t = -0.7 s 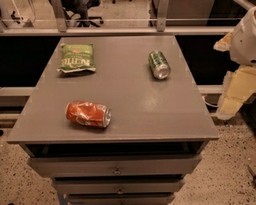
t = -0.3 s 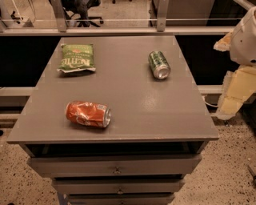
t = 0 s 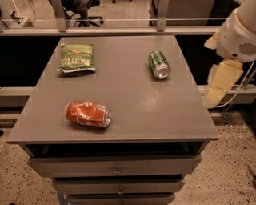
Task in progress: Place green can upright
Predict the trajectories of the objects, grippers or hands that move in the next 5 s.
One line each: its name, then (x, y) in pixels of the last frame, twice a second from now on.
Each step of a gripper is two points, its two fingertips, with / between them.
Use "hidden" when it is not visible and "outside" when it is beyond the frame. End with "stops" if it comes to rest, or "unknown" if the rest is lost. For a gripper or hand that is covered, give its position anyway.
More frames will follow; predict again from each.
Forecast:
green can: (159, 65) (159, 65) (159, 65) (159, 65) (159, 65) (159, 65) (159, 65) (160, 65) (160, 64) (162, 57) (165, 51)
robot gripper with yellow fingers: (208, 105)/(206, 45) (183, 84)/(195, 43) (166, 69)/(191, 42) (159, 61)/(192, 47) (150, 57)/(187, 52) (141, 58)/(181, 55) (136, 63)/(178, 56) (140, 66)/(172, 59) (147, 67)/(168, 60) (148, 59)/(170, 51) (151, 52)/(168, 43)

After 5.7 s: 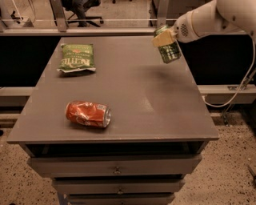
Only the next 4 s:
green can: (167, 44) (173, 47) (173, 49) (163, 54) (156, 62) (158, 68) (160, 71) stops
robot gripper with yellow fingers: (154, 42)/(163, 32) (161, 43)/(169, 33) (162, 46)/(170, 34) (152, 52)/(163, 38) (146, 63)/(158, 46) (147, 68)/(159, 51) (149, 71)/(162, 54) (155, 83)/(166, 54) (177, 90)/(190, 50)

